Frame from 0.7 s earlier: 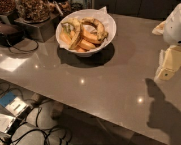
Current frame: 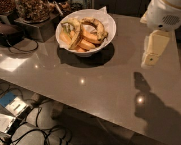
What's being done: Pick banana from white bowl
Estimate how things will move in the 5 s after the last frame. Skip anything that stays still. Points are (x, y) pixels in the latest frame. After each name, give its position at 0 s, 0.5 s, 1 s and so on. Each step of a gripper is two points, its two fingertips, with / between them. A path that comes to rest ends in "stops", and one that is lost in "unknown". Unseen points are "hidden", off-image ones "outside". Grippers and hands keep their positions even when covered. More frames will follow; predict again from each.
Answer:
robot gripper: (145, 67)/(141, 22) (139, 61)/(137, 19) (128, 49)/(129, 11) (117, 38)/(121, 3) (108, 35)/(114, 3) (101, 30)/(108, 3) (97, 28)/(105, 4) (94, 27)/(104, 7) (93, 27)/(104, 10) (94, 26)/(104, 13) (93, 27)/(103, 17)

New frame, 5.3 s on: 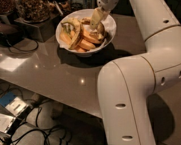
brown-spotted banana: (96, 25) (96, 25) (96, 25) (96, 23) (98, 20) (99, 18) (100, 14) (100, 7) (100, 3) (104, 4) (111, 13)
yellow curved banana: (76, 32) (76, 32) (76, 32) (76, 31) (77, 30) (78, 28) (79, 27) (79, 28) (77, 33) stops
robot gripper: (92, 29)/(102, 20) (92, 32)/(101, 23) (93, 30)/(100, 23) (94, 27)/(100, 21) (95, 23)/(101, 17) (96, 21)/(102, 15) (96, 18)/(102, 11) (97, 11)/(103, 5) (98, 5)/(104, 0) (103, 7)/(108, 1) (110, 17)/(115, 10)

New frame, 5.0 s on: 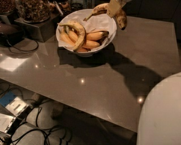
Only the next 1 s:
brown-spotted banana: (111, 13) (114, 13) (119, 19)
robot gripper: (110, 17)/(115, 10) (112, 17)/(118, 10) (118, 23)/(123, 16)

